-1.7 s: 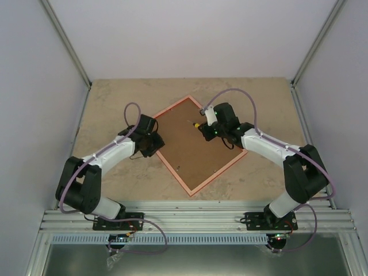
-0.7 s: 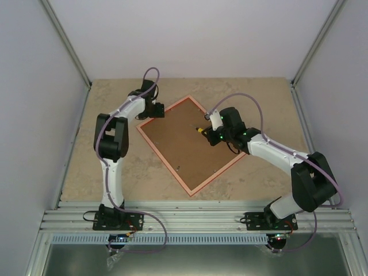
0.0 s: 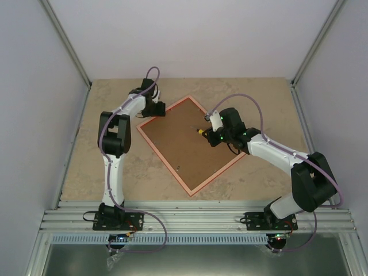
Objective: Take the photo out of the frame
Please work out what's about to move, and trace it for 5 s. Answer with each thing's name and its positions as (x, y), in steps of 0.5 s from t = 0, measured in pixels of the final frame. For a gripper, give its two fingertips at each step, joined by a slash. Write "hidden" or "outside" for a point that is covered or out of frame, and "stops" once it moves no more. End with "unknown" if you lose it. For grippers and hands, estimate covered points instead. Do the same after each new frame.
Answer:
pink-edged picture frame: (191, 141) (193, 146) (195, 152) (201, 148) (208, 147) (213, 149) stops
yellow and black screwdriver: (201, 132) (201, 131) (202, 131) (198, 134) (192, 138) (184, 140) (182, 141) (180, 140) (179, 141) stops
robot's left gripper: (153, 115)/(164, 114) (152, 121)/(161, 119) (150, 137)/(157, 135) (152, 143)/(157, 142) (160, 152)/(166, 150) (163, 157)/(170, 156) (161, 155)/(170, 153) (164, 156)/(169, 155) stops
robot's right gripper: (203, 134)/(206, 132) (204, 133)/(206, 132) (204, 133)/(207, 132) (201, 136)/(204, 134) (195, 140)/(197, 139) (186, 142)/(189, 140) (184, 143)/(186, 141) (181, 141)/(183, 140) (180, 142)/(182, 140) stops

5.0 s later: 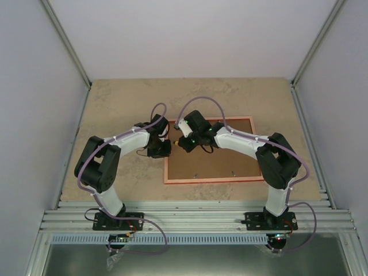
pink-edged picture frame: (213, 150) (213, 150) (213, 150) (213, 150) (213, 150) (203, 142) (201, 141) (201, 141) (201, 141) (202, 143) (207, 146)
yellow and black screwdriver: (178, 143) (178, 145) (180, 145) (183, 145) (195, 138) (198, 134) (199, 133) stops
robot's left gripper: (165, 156)/(168, 155) (165, 156)/(168, 155) (165, 156)/(168, 155) (165, 156)/(168, 155) (165, 156)/(168, 155) (162, 160)/(165, 159) (154, 154)/(165, 148) (150, 127)/(165, 126) (151, 119)/(166, 120) (153, 125)/(166, 126) (158, 135)/(170, 136)
robot's right gripper: (179, 145)/(181, 143) (179, 146)/(182, 144) (181, 146)/(184, 144) (185, 146)/(187, 144) (196, 140)/(199, 138) (200, 136)/(203, 134) (201, 135)/(204, 133) stops

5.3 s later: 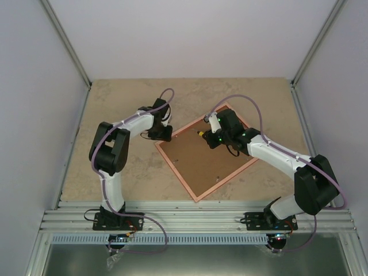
pink-edged picture frame: (210, 149) (203, 137) (199, 130) (199, 131) (199, 131) (199, 131) (199, 131) (199, 131) (199, 135) (199, 138) (200, 141)
yellow and black screwdriver: (201, 133) (199, 134) (194, 141) (183, 150) (179, 151) (179, 150) (179, 149) (180, 147) (182, 143) (186, 140) (189, 136)
robot's left gripper: (162, 139)/(170, 140) (162, 146)/(166, 146) (162, 156)/(165, 155) (163, 159)/(167, 158) (163, 159)/(167, 158) (164, 159)/(167, 158) (164, 159)/(167, 159) (164, 159)/(167, 159) (163, 162)/(167, 162) (160, 169)/(167, 169) (155, 149)/(167, 147)
robot's right gripper: (204, 136)/(206, 134) (203, 136)/(206, 135) (196, 142)/(198, 141) (184, 151)/(186, 149) (182, 152)/(184, 150) (181, 153)/(183, 151) (181, 150)/(183, 148) (182, 148)/(185, 146) (184, 144)/(186, 142) (187, 142)/(190, 140) (191, 138)/(193, 136)

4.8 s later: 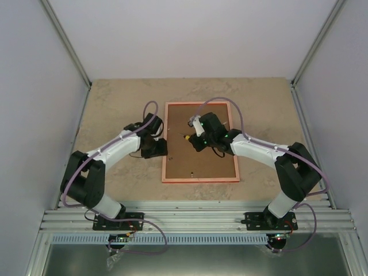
yellow and black screwdriver: (188, 137) (187, 133) (182, 131) (178, 129) (177, 131) (177, 132) (177, 133) (179, 133) (180, 134) (178, 135) (177, 135)
robot's left gripper: (156, 155)/(167, 153) (158, 143)/(169, 142) (161, 142)/(166, 142) stops
robot's right gripper: (190, 139)/(192, 138) (189, 135)/(191, 133) (183, 132)/(185, 131) (179, 131)/(182, 130) (178, 133)/(180, 131) (178, 133)/(180, 131) (179, 134)/(181, 132) (183, 134)/(185, 133) (184, 136)/(187, 134) (179, 138)/(182, 136) (179, 137)/(181, 135)

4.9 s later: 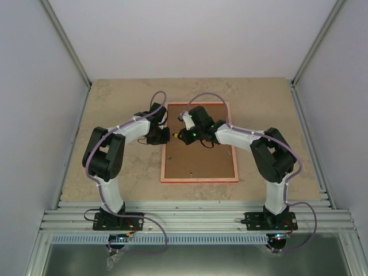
yellow and black screwdriver: (177, 136) (178, 133) (183, 131) (198, 123) (201, 125) (201, 125) (205, 128) (206, 130) (206, 131) (206, 131) (202, 133)
robot's left gripper: (163, 142)/(166, 142) (163, 142)/(166, 142) (163, 143)/(166, 143) (162, 149)/(165, 148) (166, 159)/(171, 155) (157, 138)/(170, 132) (154, 117)/(170, 117) (155, 113)/(170, 115) (158, 112)/(170, 113) (159, 116)/(165, 116) (156, 129)/(160, 128)
robot's right gripper: (179, 137)/(181, 135) (180, 135)/(182, 133) (184, 132)/(187, 131) (201, 125)/(204, 124) (202, 127)/(205, 126) (204, 127)/(206, 126) (207, 130)/(209, 129) (208, 132)/(211, 131) (208, 132)/(211, 131) (208, 133)/(211, 132) (207, 135)/(209, 134)

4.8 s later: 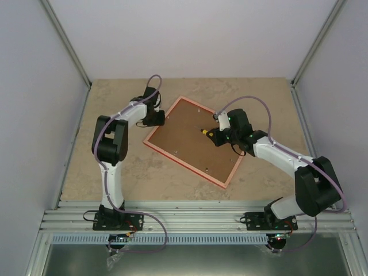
pink-edged picture frame: (199, 140) (202, 140) (205, 142) stops
yellow and black screwdriver: (205, 132) (197, 136) (186, 139) (179, 142) (176, 147) (176, 146) (175, 146) (175, 147) (174, 147) (176, 145) (179, 141)
robot's left gripper: (156, 124)/(162, 123) (154, 140)/(158, 139) (160, 152)/(164, 151) (158, 155)/(164, 154) (160, 155)/(164, 154) stops
robot's right gripper: (207, 134)/(210, 133) (200, 137)/(203, 136) (188, 141)/(191, 140) (180, 144)/(182, 142) (178, 148)/(180, 147) (177, 148)/(179, 147) (177, 147)/(180, 145) (177, 148)/(179, 146) (177, 148)/(179, 146) (177, 146)/(179, 145) (181, 142)/(184, 141)

